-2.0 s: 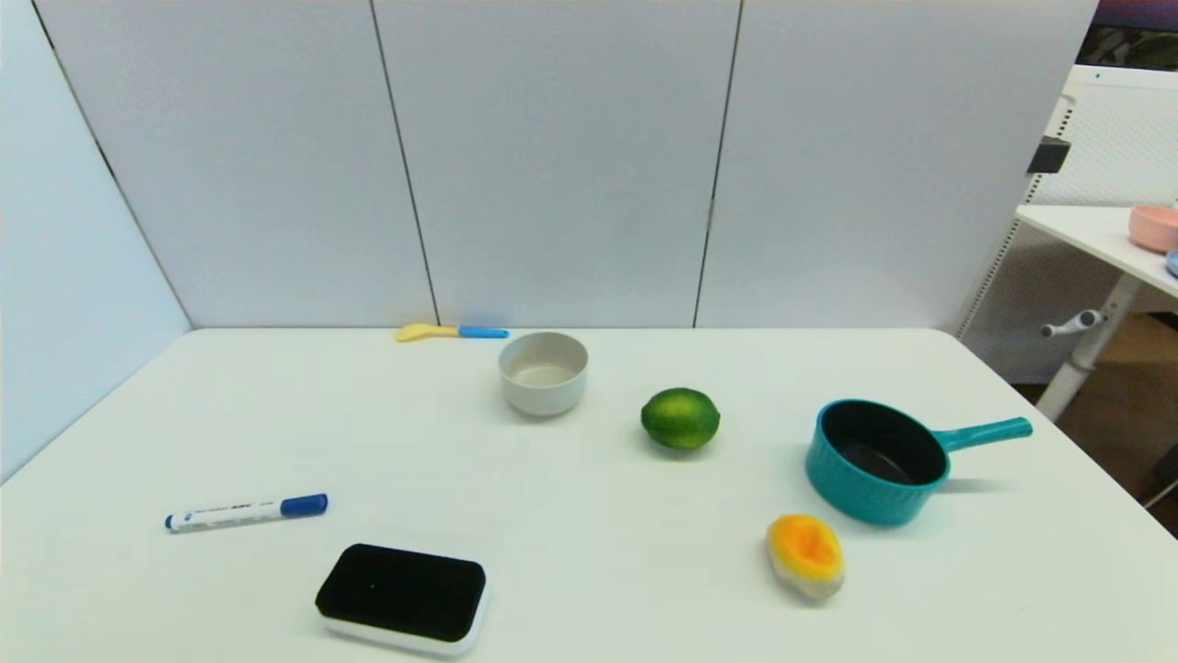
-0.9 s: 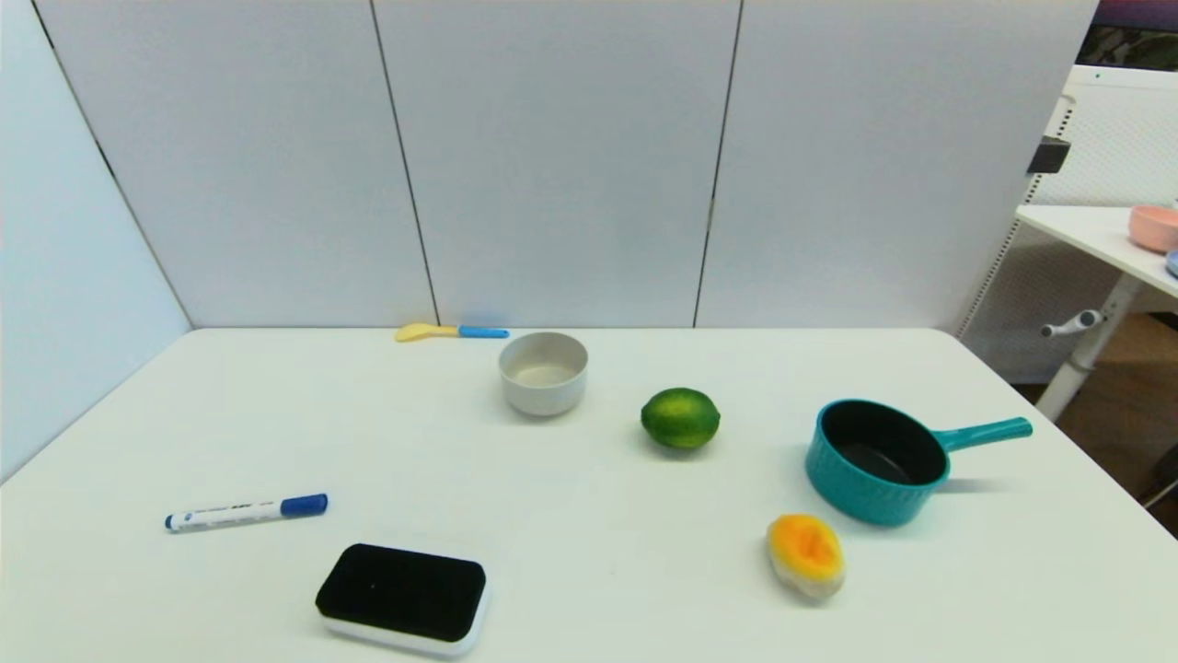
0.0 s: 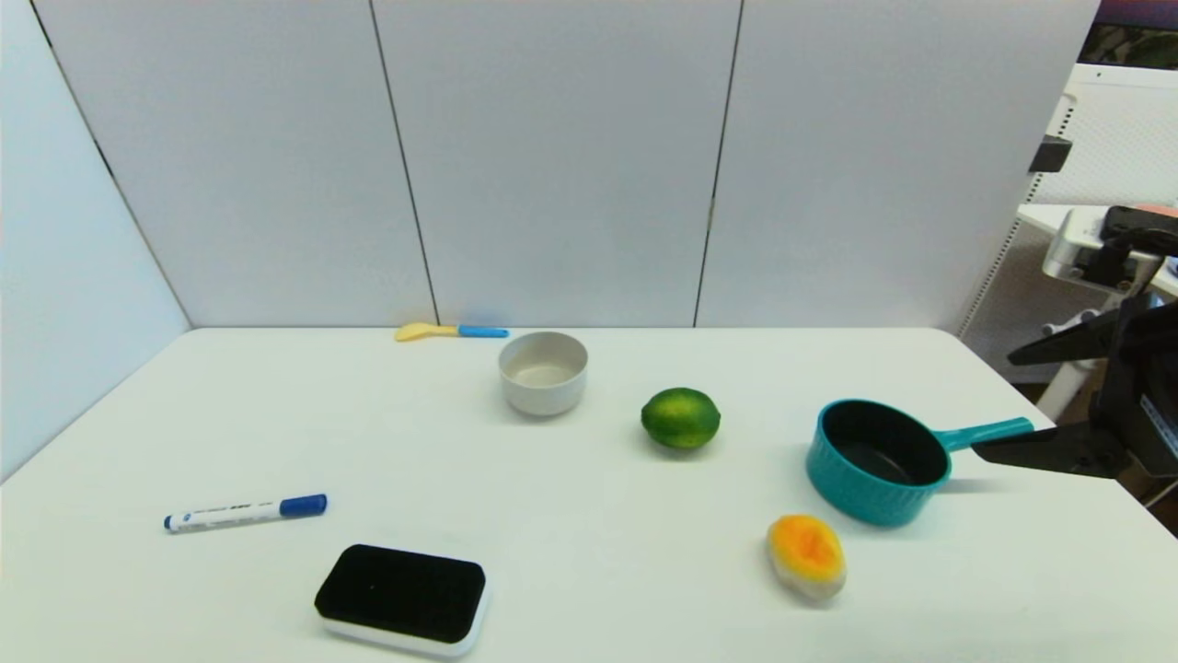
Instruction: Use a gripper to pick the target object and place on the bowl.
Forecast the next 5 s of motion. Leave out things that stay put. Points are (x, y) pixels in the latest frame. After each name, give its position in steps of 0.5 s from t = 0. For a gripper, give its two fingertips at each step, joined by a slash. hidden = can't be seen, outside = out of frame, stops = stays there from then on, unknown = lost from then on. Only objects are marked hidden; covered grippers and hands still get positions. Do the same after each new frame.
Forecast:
teal saucepan: (889, 460) (889, 460) (889, 460) (889, 460) (889, 460) (889, 460) (889, 460) (891, 452) (886, 446) (835, 365) (760, 316)
robot's right gripper: (983, 450)/(1016, 363) (989, 478)/(985, 387) (964, 479)/(935, 387) (950, 504)/(905, 410) (928, 527)/(881, 435) (927, 539)/(876, 448) (911, 527)/(876, 463) (894, 495)/(892, 492) (892, 488)/(890, 485) (857, 411)/(855, 408) (749, 363)/(748, 360)

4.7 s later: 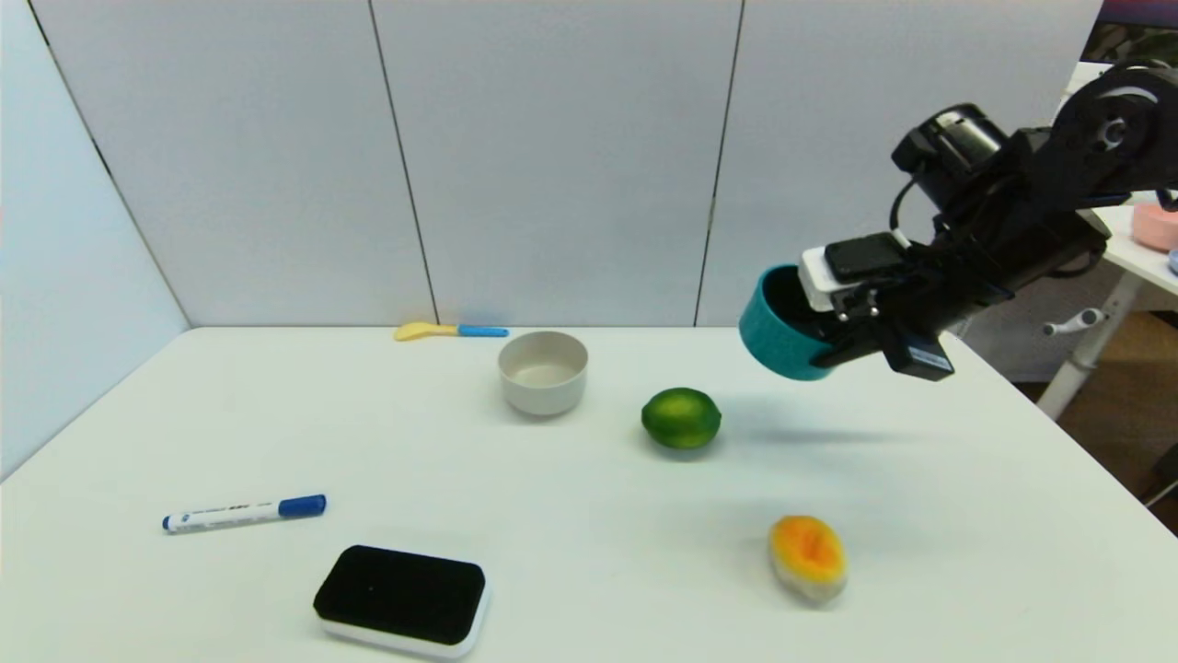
teal saucepan: (808, 322) (718, 310) (629, 298) (587, 299) (552, 302) (556, 315) (563, 319) (561, 324) (558, 330) (555, 337) (554, 341)
robot's right gripper: (813, 362)/(811, 358) (693, 368)/(691, 364) (631, 343)/(630, 340) (588, 334)/(587, 330) (554, 347)/(553, 344) (556, 359)/(556, 355) (563, 362)/(563, 359) (565, 370)/(564, 367) (559, 374)/(559, 370) (559, 380)/(555, 364) (567, 396)/(554, 339)

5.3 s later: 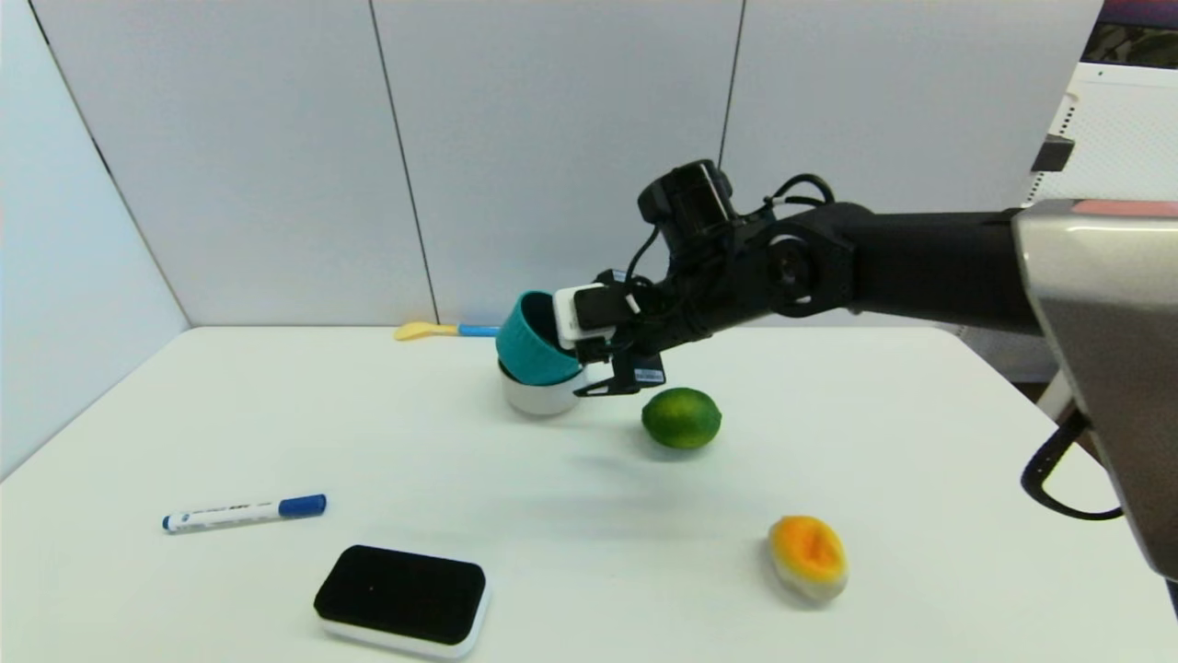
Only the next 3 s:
robot's right gripper: (574, 388)/(560, 317) (670, 322)/(661, 231) (908, 302)/(921, 209) (1121, 441)/outside outside outside outside

